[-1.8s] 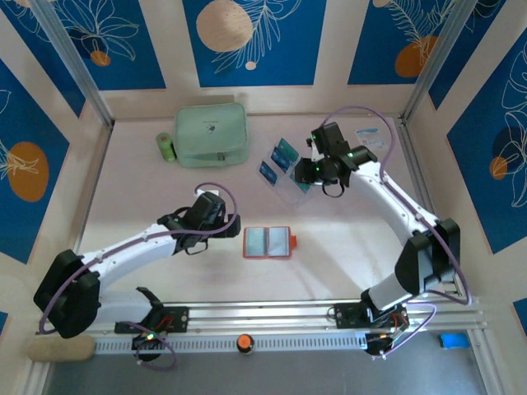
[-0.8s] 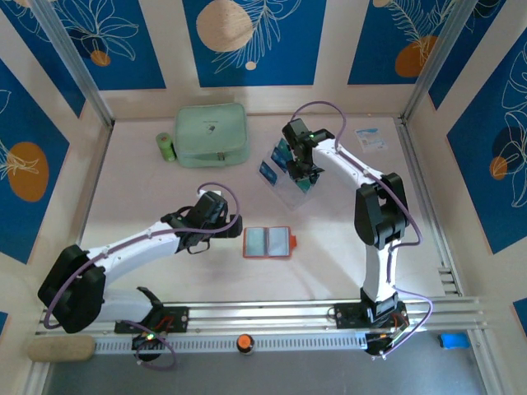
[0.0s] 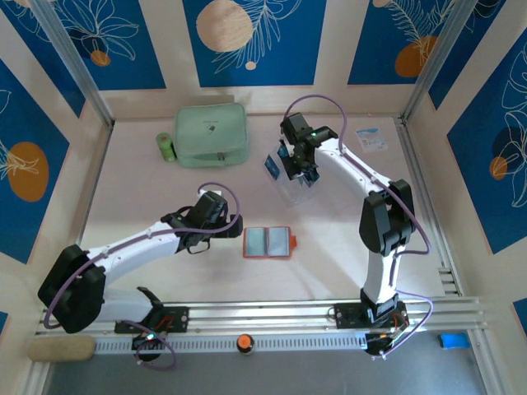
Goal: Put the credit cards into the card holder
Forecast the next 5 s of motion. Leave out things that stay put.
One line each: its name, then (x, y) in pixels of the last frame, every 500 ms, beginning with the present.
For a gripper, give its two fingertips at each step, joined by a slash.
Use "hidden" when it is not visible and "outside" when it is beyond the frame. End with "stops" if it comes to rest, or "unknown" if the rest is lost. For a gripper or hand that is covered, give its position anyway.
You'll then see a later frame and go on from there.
green credit card: (296, 174) (287, 183) (281, 229) (275, 234) (274, 233) (270, 231) (267, 232) (268, 234) (269, 236) stops
robot's left gripper: (208, 224)/(236, 223) (214, 224)/(242, 227) (221, 230)/(249, 235) (222, 232)/(249, 238) stops
robot's right gripper: (298, 170)/(298, 170) (292, 181)/(292, 181) (285, 229)/(285, 229) (281, 230)/(281, 230) (280, 231)/(280, 231) (276, 228)/(276, 228) (274, 230)/(274, 230) (277, 233)/(278, 233) stops

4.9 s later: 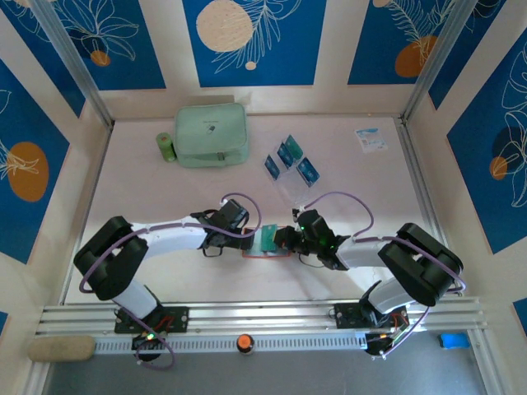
green credit card: (269, 238) (269, 240) (269, 242) (263, 242) (259, 242) (259, 242) (256, 242) (254, 242) (253, 243) stops
robot's left gripper: (219, 234)/(246, 239) (219, 234)/(246, 239) (219, 234)/(246, 239) (219, 234)/(246, 239) (216, 234)/(244, 239) (208, 233)/(236, 236) (208, 235)/(236, 240) stops
robot's right gripper: (275, 236)/(276, 237) (276, 240)/(277, 240) (276, 241)/(276, 242) (271, 241)/(271, 241) (266, 237)/(276, 239) (268, 234)/(269, 234) (263, 239)/(263, 239) (258, 238)/(259, 238) (264, 235)/(264, 235) (263, 240)/(263, 240) (259, 241)/(259, 241)

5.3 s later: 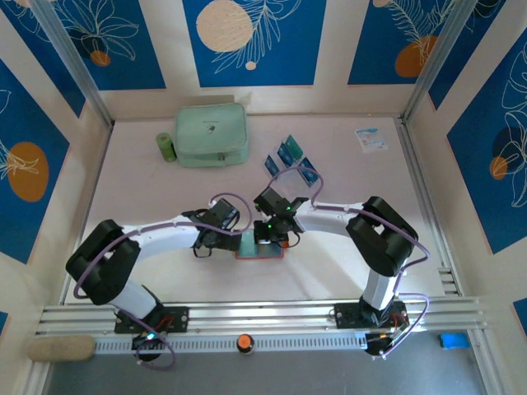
robot's left gripper: (204, 235)/(232, 240) (201, 222)/(230, 225) (219, 217)/(246, 218) (226, 222)/(251, 222) (229, 227)/(254, 226) (231, 228)/(255, 227) (231, 228)/(255, 227) (231, 228)/(255, 227) (232, 230)/(257, 229) (237, 233)/(262, 233) (240, 228)/(264, 227)
robot's right gripper: (259, 241)/(260, 241) (273, 229)/(273, 229) (277, 236)/(277, 236) (278, 242)/(279, 242) (280, 243)/(280, 243) (281, 243)/(281, 243) (272, 237)/(272, 237) (277, 242)/(277, 242) stops

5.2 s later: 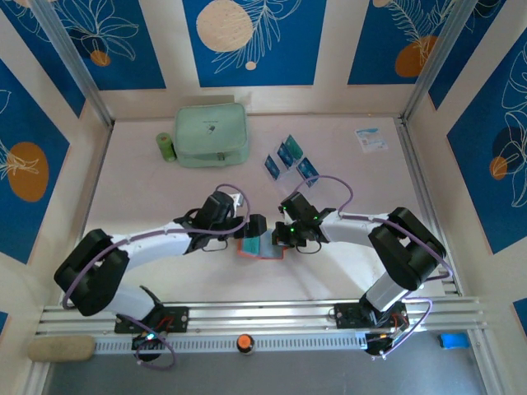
robot's left gripper: (242, 228)/(265, 225) (245, 227)/(267, 224) (245, 227)/(267, 224) (245, 227)/(267, 224) (245, 225)/(267, 223) (254, 228)/(275, 227) (261, 234)/(282, 233) (261, 237)/(282, 236) (258, 215)/(281, 213) (228, 207)/(252, 202) (229, 222)/(254, 222)
robot's right gripper: (275, 242)/(276, 242) (277, 240)/(277, 240) (285, 231)/(293, 232) (290, 238)/(290, 238) (282, 235)/(282, 235) (282, 233)/(282, 233) (284, 232)/(287, 233) (301, 224)/(306, 227) (289, 232)/(290, 232) (257, 232)/(257, 232) (275, 243)/(275, 243)

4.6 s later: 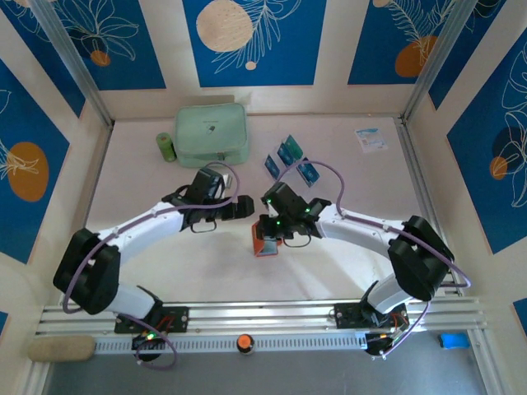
robot's left gripper: (226, 212)/(251, 208) (231, 225)/(256, 227) (237, 234)/(262, 239) stops
robot's right gripper: (260, 234)/(260, 234) (276, 245)/(276, 245) (274, 244)/(275, 244) (283, 235)/(283, 235) (284, 231)/(289, 232) (280, 233)/(285, 233) (282, 233)/(283, 233) (281, 234)/(285, 234) (283, 234)/(283, 234) (275, 236)/(275, 236) (274, 237)/(274, 237)

